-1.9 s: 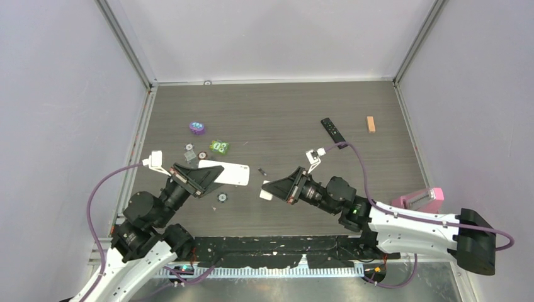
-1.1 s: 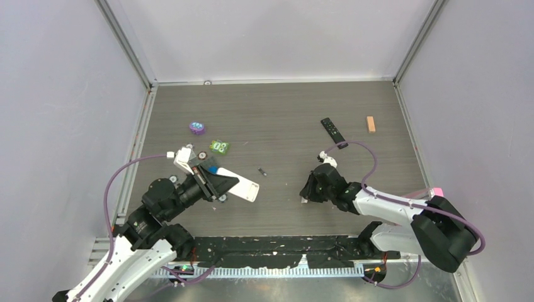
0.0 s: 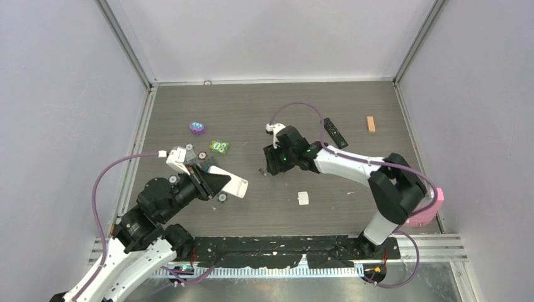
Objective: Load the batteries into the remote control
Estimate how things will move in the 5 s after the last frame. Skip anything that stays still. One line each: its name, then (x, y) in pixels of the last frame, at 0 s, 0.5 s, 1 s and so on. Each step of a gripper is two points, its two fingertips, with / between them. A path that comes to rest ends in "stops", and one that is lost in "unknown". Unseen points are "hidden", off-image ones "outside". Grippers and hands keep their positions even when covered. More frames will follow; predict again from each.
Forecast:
white remote control: (227, 182) (224, 182) (222, 182) (230, 181) (245, 179) (254, 178) (250, 178) stops
small black battery: (263, 172) hidden hidden hidden (278, 179) (278, 184) (270, 187) (267, 185) (266, 184) (264, 185) (262, 186)
robot's left gripper: (227, 176)/(229, 176) (223, 176)/(226, 176) (221, 176)/(224, 176) (224, 175)/(227, 175) (249, 176)/(251, 175) (250, 171)/(252, 169) (247, 171)/(248, 170) stops
robot's right gripper: (268, 170)/(279, 165) (261, 174)/(267, 170) (262, 175)/(265, 173) (266, 177)/(268, 176) (284, 180)/(285, 180) (277, 192)/(278, 192) (269, 189)/(271, 190) (267, 188)/(268, 189) (267, 186)/(269, 187) (265, 185)/(267, 187) (261, 190)/(263, 192)

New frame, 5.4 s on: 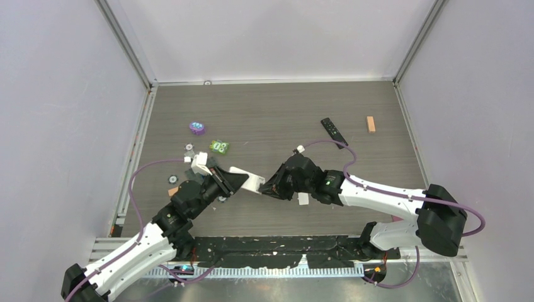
white remote control: (246, 180) (246, 180) (247, 177) (250, 181) (253, 187) (253, 190) (258, 190) (263, 195) (264, 196) (264, 196) (257, 194)
small black battery: (260, 187) (260, 188) (261, 184) (264, 190) (266, 198) (264, 203) hidden hidden hidden hidden (266, 205)
robot's left gripper: (244, 174)/(247, 174) (245, 175)/(247, 175) (245, 173)/(247, 171) (245, 176)/(247, 175) (252, 183)/(254, 182) (252, 186)/(255, 185) (259, 186)/(262, 185) (263, 190)/(266, 190) (265, 192)/(267, 191) (265, 193)/(267, 193) (264, 189)/(266, 189)
robot's right gripper: (260, 190)/(262, 192) (260, 186)/(264, 191) (259, 182)/(270, 191) (263, 173)/(275, 184) (264, 189)/(277, 181) (264, 198)/(277, 191) (262, 212)/(272, 197) (264, 218)/(271, 201) (270, 219)/(273, 206) (271, 215)/(273, 207) (269, 217)/(275, 202)

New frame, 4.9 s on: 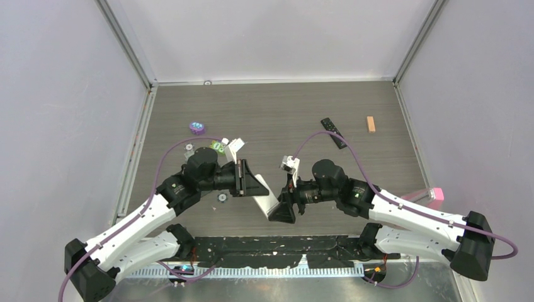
white remote control: (264, 196) (240, 188) (215, 180) (189, 178) (182, 179) (186, 180) (219, 185) (261, 190) (267, 191) stops
small black battery: (273, 209) (251, 196) (229, 183) (205, 178) (199, 178) (202, 180) (233, 190) (272, 201) hidden hidden (276, 202)
small black battery: hidden hidden (236, 181) hidden hidden hidden hidden (293, 157) hidden hidden hidden
robot's left gripper: (266, 191)/(268, 191) (256, 186)/(258, 188) (221, 174)/(224, 175) (183, 171)/(187, 171) (180, 172)/(183, 172) (181, 174)/(184, 174) (210, 176)/(213, 176) (259, 184)/(261, 184) (269, 186)/(269, 185) stops
robot's right gripper: (269, 218)/(274, 204) (270, 203)/(279, 190) (257, 182)/(274, 179) (230, 185)/(245, 182) (232, 187)/(242, 185) (239, 181)/(240, 181) (270, 176)/(271, 175) (298, 157)/(299, 156) (286, 190)/(286, 188) (286, 193)/(285, 191) (286, 194)/(285, 193)

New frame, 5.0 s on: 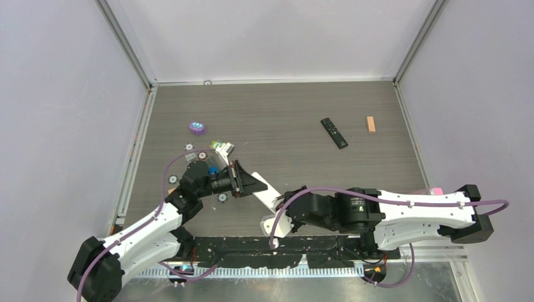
white remote control: (266, 192) (267, 193) (267, 193) (266, 194) (266, 193) (259, 180) (254, 169) (251, 166) stops
small black battery: (276, 202) (277, 203) hidden hidden (275, 203) (271, 188) (268, 174) (266, 170) stops
small black battery: hidden hidden hidden hidden (277, 205) (274, 190) (271, 176) (269, 172) stops
robot's left gripper: (265, 186)/(266, 185) (266, 187)/(267, 185) (266, 187)/(266, 186) (265, 188)/(266, 186) (265, 187)/(266, 186) (256, 173)/(256, 172) (250, 160)/(250, 159) (249, 158)/(248, 157) stops
robot's right gripper: (286, 196)/(285, 194) (285, 201)/(284, 199) (282, 202)/(280, 201) (281, 204)/(274, 194) (289, 204)/(282, 187) (290, 170)/(304, 158) (270, 169)/(281, 181) (278, 158)/(280, 174) (270, 156)/(273, 174) (263, 161)/(266, 172) (264, 164)/(266, 170)

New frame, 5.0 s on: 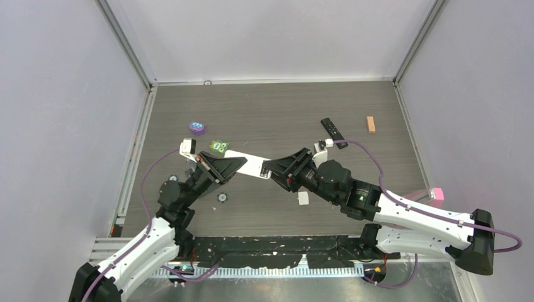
white remote control: (248, 165) (247, 166) (245, 169) (242, 169) (238, 158) (231, 149) (232, 149) (233, 150) (236, 154) (246, 165) (255, 177)
small black battery: (264, 169) (263, 170) (260, 172) (257, 173) (253, 161) (245, 153) (247, 153) (248, 153) (248, 154) hidden hidden
small black battery: (266, 170) (266, 171) (264, 173) (260, 173) (256, 162) (248, 153) (251, 154) (251, 154) (251, 154) hidden hidden
robot's left gripper: (245, 157)/(244, 157) (245, 157)/(245, 157) (241, 162)/(241, 162) (237, 166)/(237, 165) (237, 153)/(237, 151) (227, 145)/(228, 143) (229, 144)/(229, 143) (229, 145)/(229, 143) (229, 145)/(229, 144) (248, 162)/(248, 160) (255, 172)/(256, 171)
robot's right gripper: (264, 164)/(266, 170) (263, 161)/(268, 173) (297, 163)/(309, 172) (304, 187)/(324, 172) (301, 207)/(303, 182) (308, 213)/(307, 191) (305, 206)/(305, 185) (302, 202)/(303, 190) (297, 194)/(297, 181) (290, 188)/(294, 174) (275, 194)/(281, 180)

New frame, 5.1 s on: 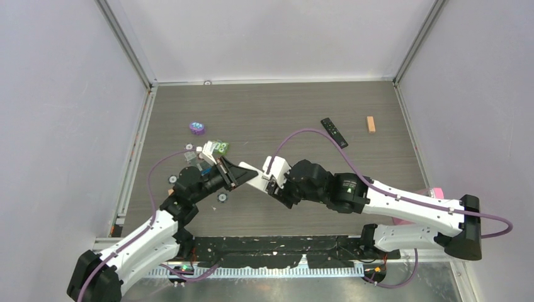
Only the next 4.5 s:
white remote control: (257, 179) (255, 177) (255, 178) (256, 179) (255, 179) (254, 182) (251, 185) stops
robot's left gripper: (255, 172)/(256, 171) (254, 171)/(255, 170) (254, 171)/(255, 170) (255, 173)/(256, 171) (258, 175)/(258, 173) (253, 176)/(254, 174) (247, 181)/(248, 179) stops
robot's right gripper: (274, 194)/(280, 180) (268, 191)/(274, 177) (268, 190)/(274, 176) (268, 191)/(274, 177) (265, 195)/(272, 177) (263, 184)/(279, 166) (305, 213)/(322, 208) (308, 243)/(321, 236) (313, 255)/(323, 247) (315, 254)/(319, 249)

